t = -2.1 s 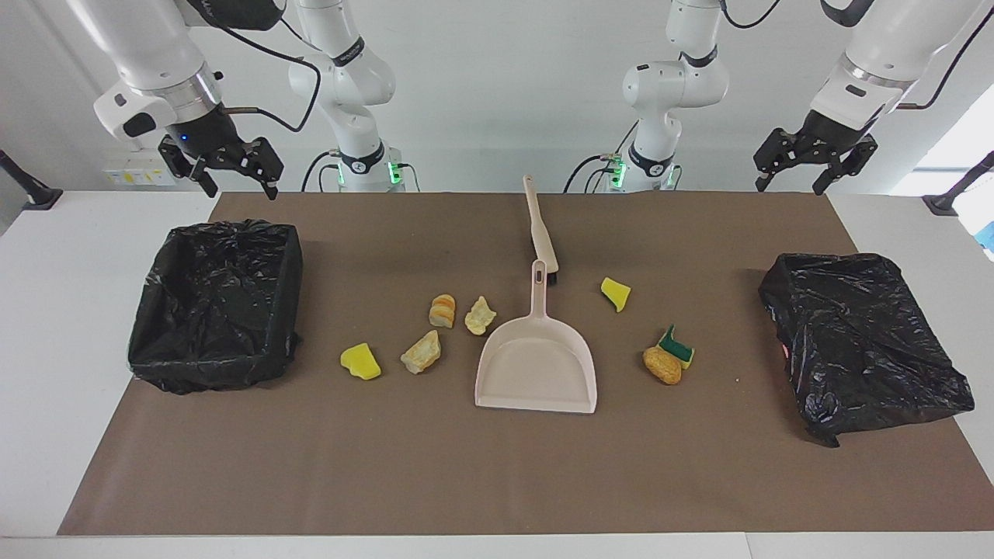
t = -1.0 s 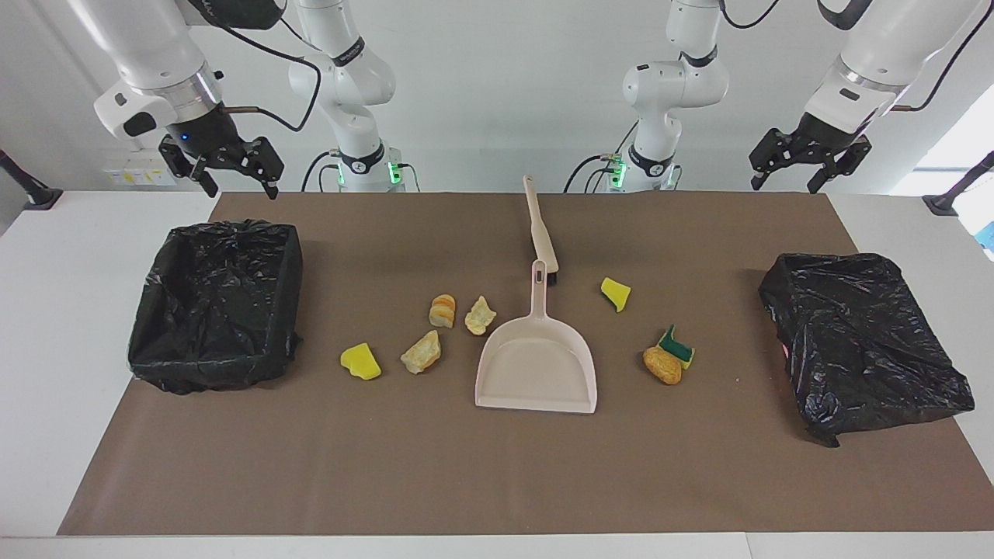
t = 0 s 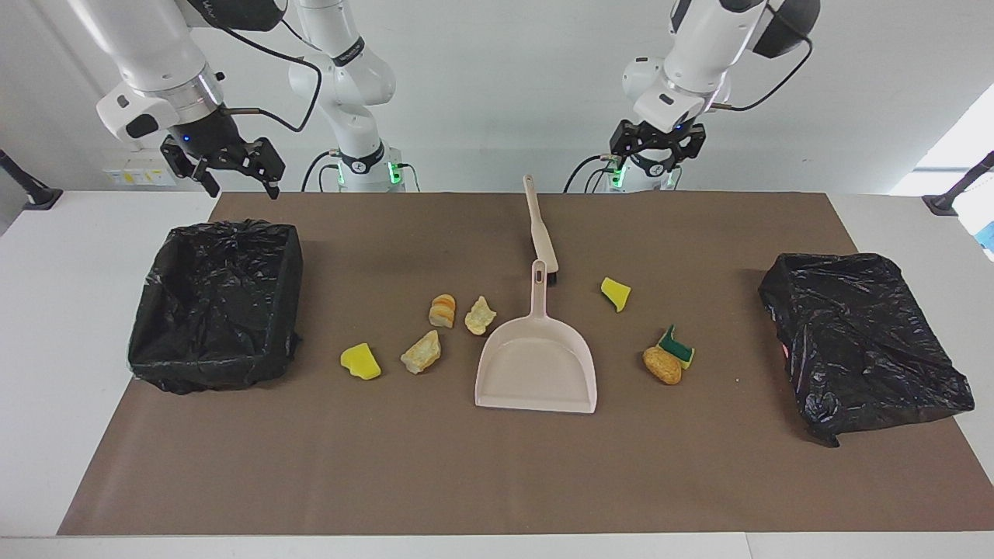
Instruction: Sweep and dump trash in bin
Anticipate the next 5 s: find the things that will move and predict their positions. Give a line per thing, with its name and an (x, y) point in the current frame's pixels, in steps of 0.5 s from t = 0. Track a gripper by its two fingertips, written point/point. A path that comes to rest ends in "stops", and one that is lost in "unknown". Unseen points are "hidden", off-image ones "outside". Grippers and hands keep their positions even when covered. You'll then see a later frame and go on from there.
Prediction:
beige hand brush: (542, 234) (542, 234) (542, 234) (542, 234) (542, 234) (551, 236) (573, 241) (672, 257) (736, 284) (753, 298) (755, 303)
robot's left gripper: (623, 165)/(668, 167) (559, 189)/(600, 188) (520, 209)/(557, 205) (512, 204)/(547, 200) (522, 206)/(537, 204) (543, 203)/(553, 203) (588, 194)/(599, 194) (669, 218)/(681, 218) (720, 239)/(732, 240) (738, 252)/(750, 254) (736, 254)/(749, 256)
robot's right gripper: (218, 193)/(274, 196) (219, 193)/(274, 195) (220, 192)/(275, 194) (221, 192)/(276, 194) (222, 190)/(277, 193) (224, 191)/(278, 193) (295, 203)/(348, 206) (383, 240)/(432, 246) (469, 283)/(513, 291) (515, 292)/(558, 298) (520, 299)/(555, 303)

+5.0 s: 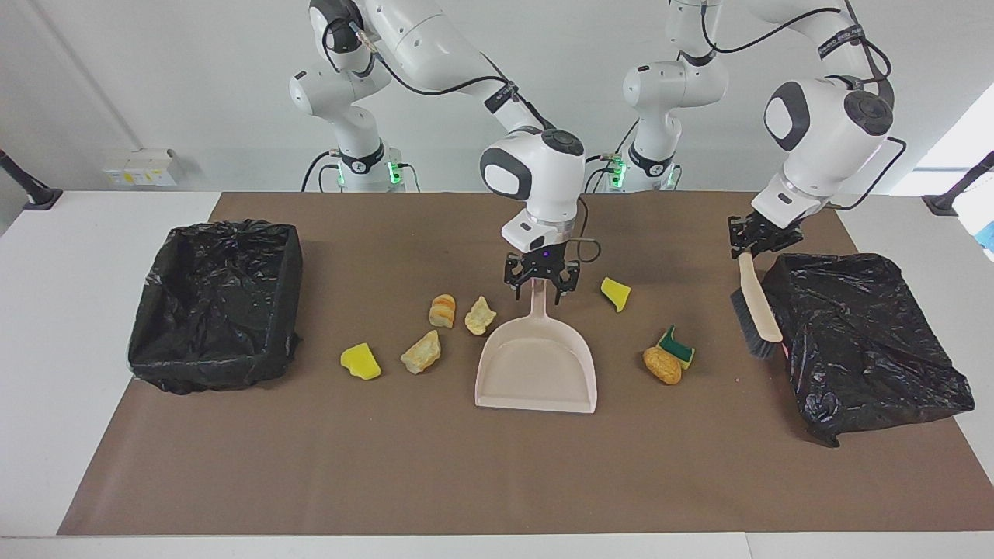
beige hand brush: (755, 303) (755, 303) (762, 303) (722, 317) (713, 317) (680, 311) (638, 292) (686, 311) (688, 333) (647, 322) (616, 304)
pale pink dustpan: (536, 353) (536, 353) (542, 336) (508, 320) (505, 318) (507, 317) (508, 316) (508, 308) stops
yellow sponge wedge: (615, 292) (615, 292) (615, 292) (615, 292) (615, 292) (613, 291) (602, 285) (594, 281) stops
green and yellow sponge: (676, 348) (676, 348) (676, 348) (676, 348) (675, 347) (662, 342) (617, 325) (613, 327) (617, 329) (607, 325) (587, 315)
golden oval bread roll: (662, 365) (662, 365) (662, 365) (662, 365) (662, 365) (661, 365) (659, 365) (659, 365) (659, 365) (637, 354) (612, 338)
robot's left gripper: (736, 254)/(749, 256) (738, 252)/(750, 254) (750, 257)/(763, 259) (712, 271)/(724, 272) (693, 272)/(705, 272) (655, 258)/(667, 259) (614, 240)/(625, 241) (672, 263)/(684, 262) (671, 291)/(682, 290) (630, 275)/(642, 275) (584, 245)/(595, 247)
robot's right gripper: (520, 299)/(555, 303) (530, 297)/(543, 298) (507, 283)/(520, 278) (459, 280)/(467, 270) (456, 295)/(460, 284) (460, 296)/(465, 284) stops

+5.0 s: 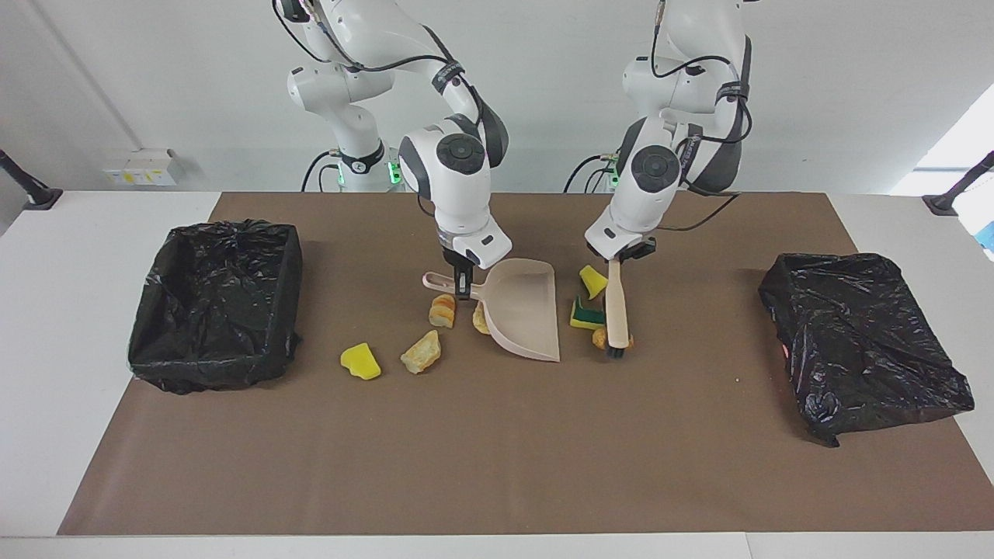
beige hand brush: (617, 304) (582, 285) (625, 245) (633, 247) (600, 260) (562, 270) (566, 277) (614, 303) (579, 270) (558, 257) (613, 262)
pale pink dustpan: (509, 306) (509, 306) (509, 306) (511, 306) (512, 305) (513, 304) (513, 304) (513, 304) (510, 309) (496, 316) (467, 315)
yellow sponge wedge: (593, 281) (593, 281) (593, 281) (593, 281) (574, 285) (546, 295) (539, 290) (545, 279) (542, 281) (528, 287) (501, 286)
green and yellow sponge: (587, 315) (563, 306) (520, 306) (517, 306) (519, 305) (520, 304) (520, 304) (520, 303) (517, 306) (503, 313) (476, 313)
golden oval bread roll: (612, 339) (579, 320) (572, 317) (572, 317) (573, 318) (569, 331) (562, 335) (545, 332) (541, 337) (528, 345) (503, 346)
robot's left gripper: (584, 246)/(595, 247) (571, 223)/(582, 226) (625, 193)/(636, 194) (597, 214)/(606, 211) (566, 228)/(575, 226) (538, 230)/(548, 230) (579, 224)/(591, 226) (610, 258)/(621, 259) (575, 228)/(585, 230) (554, 219)/(565, 220) (609, 211)/(621, 212)
robot's right gripper: (464, 299)/(465, 287) (464, 299)/(465, 287) (464, 299)/(465, 287) (466, 299)/(466, 288) (466, 299)/(467, 288) (466, 300)/(467, 288) (466, 300)/(467, 288) (466, 300)/(467, 288) (462, 303)/(462, 291) (443, 313)/(444, 301) (421, 315)/(422, 302)

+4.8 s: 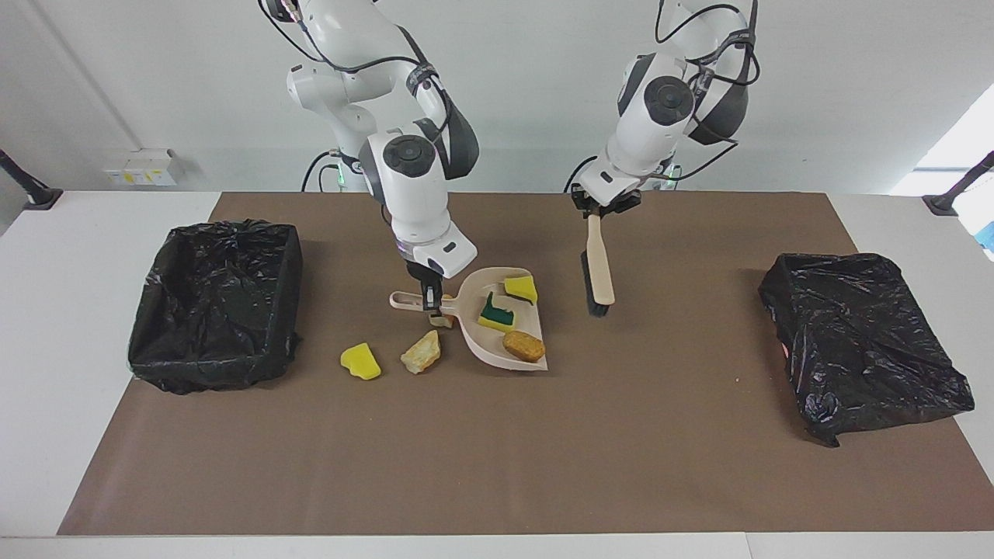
beige hand brush: (596, 261) (651, 265) (699, 273) (709, 271) (682, 261) (582, 238) (541, 243) (533, 244) stops
pale pink dustpan: (488, 315) (418, 314) (312, 296) (226, 277) (166, 261) (152, 252) (146, 245) (143, 239) (220, 259) (294, 287) (399, 322)
yellow sponge wedge: (520, 287) (458, 283) (360, 265) (279, 251) (225, 244) (231, 261) (223, 265) (221, 267) hidden (221, 267) (221, 267)
green and yellow sponge: (495, 314) (431, 311) (330, 293) (248, 275) (189, 262) (176, 258) (197, 267) (209, 295) hidden (217, 301) (217, 301)
golden oval bread roll: (523, 346) (455, 345) (351, 329) (263, 311) (209, 303) (221, 304) (232, 294) (234, 292) hidden hidden (234, 292)
robot's left gripper: (588, 214)/(600, 215) (638, 214)/(651, 215) (683, 220)/(696, 221) (700, 221)/(713, 223) (664, 204)/(677, 205) (566, 198)/(577, 199) (522, 210)/(533, 210) (520, 209)/(530, 209) (509, 210)/(542, 208) (556, 243)/(593, 237) (640, 247)/(678, 247)
robot's right gripper: (436, 315)/(436, 303) (357, 312)/(359, 298) (253, 297)/(256, 283) (151, 269)/(156, 256) (94, 244)/(101, 230) (83, 223)/(90, 210) (76, 206)/(85, 191) (70, 194)/(81, 181) (154, 214)/(166, 203) (246, 230)/(263, 222) (366, 261)/(382, 257)

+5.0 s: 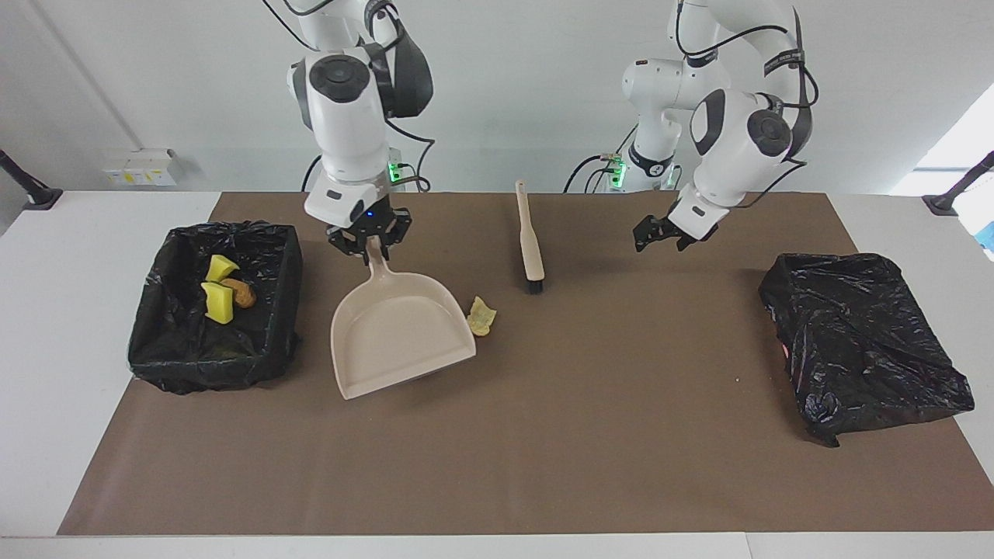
beige hand brush: (530, 241) (530, 241) hidden (530, 241) (530, 241) (530, 241) (530, 241) (530, 241) (516, 238) (458, 242) (398, 277)
pale pink dustpan: (398, 321) (490, 352) (526, 377) (533, 382) (533, 382) (533, 382) (533, 382) (533, 382) (533, 382) (538, 378) (565, 357)
robot's left gripper: (639, 248)/(678, 247) (714, 214)/(757, 219) (738, 183)/(786, 188) (739, 186)/(788, 192) (712, 202)/(763, 207) (640, 233)/(692, 239) (547, 280)/(595, 287) (521, 296)/(566, 304) (513, 309)/(556, 317) (530, 314)/(548, 318) (568, 300)/(582, 306)
robot's right gripper: (365, 261)/(381, 257) (472, 293)/(487, 291) (526, 328)/(540, 328) (507, 306)/(553, 308) (513, 242)/(555, 242) (499, 215)/(534, 215) (513, 212)/(542, 210) (520, 213)/(530, 213) (510, 208)/(520, 208) (458, 202)/(469, 204) (396, 231)/(407, 233)

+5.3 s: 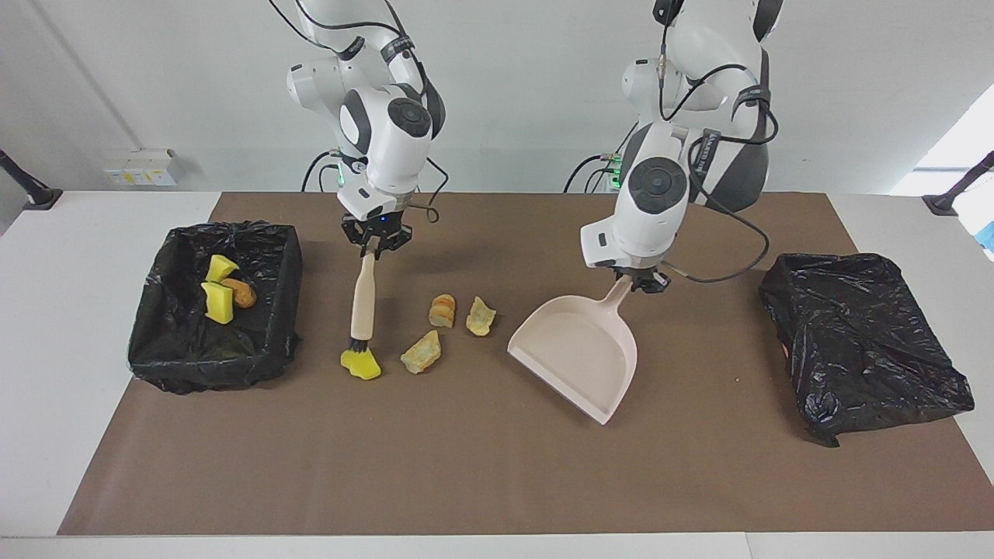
beige hand brush: (363, 297) (383, 312) (415, 333) (467, 309) (513, 291) (515, 278) (467, 264) (462, 254) (512, 254) (516, 252) (478, 250)
pale pink dustpan: (581, 345) (579, 325) (570, 298) (570, 299) (569, 300) (568, 300) (565, 295) stops
yellow sponge chunk: (360, 362) (391, 357) (435, 350) (494, 328) (552, 314) (583, 308) (576, 305) (570, 298) (571, 299) (573, 304) (575, 307)
large pale bread chunk: (421, 353) (438, 348) (463, 340) (518, 329) (556, 327) (573, 326) (567, 321) stops
small orange-crusted bread piece: (443, 311) (443, 311) (443, 311) (474, 295) (483, 286) (483, 283) (483, 283) (497, 280) (528, 276) (541, 285) (539, 292)
small pale bread piece: (480, 317) (482, 315) (486, 312) (507, 301) (537, 290) (554, 282) (549, 276) (546, 268) (552, 269) (565, 276) (564, 279)
robot's left gripper: (628, 274)/(641, 283) (643, 255)/(652, 266) (627, 253)/(634, 264) (625, 256)/(632, 266) (623, 255)/(631, 266) (622, 255)/(630, 265) (619, 254)/(625, 264) (619, 253)/(625, 264) (619, 253)/(625, 264) (618, 253)/(625, 264) (610, 256)/(619, 266)
robot's right gripper: (362, 257)/(374, 260) (324, 301)/(337, 300) (386, 301)/(397, 299) (445, 281)/(456, 278) (508, 252)/(519, 248) (513, 235)/(524, 233) (451, 218)/(463, 218) (454, 217)/(465, 217) (510, 216)/(521, 215) (496, 208)/(507, 207) (458, 204)/(470, 203)

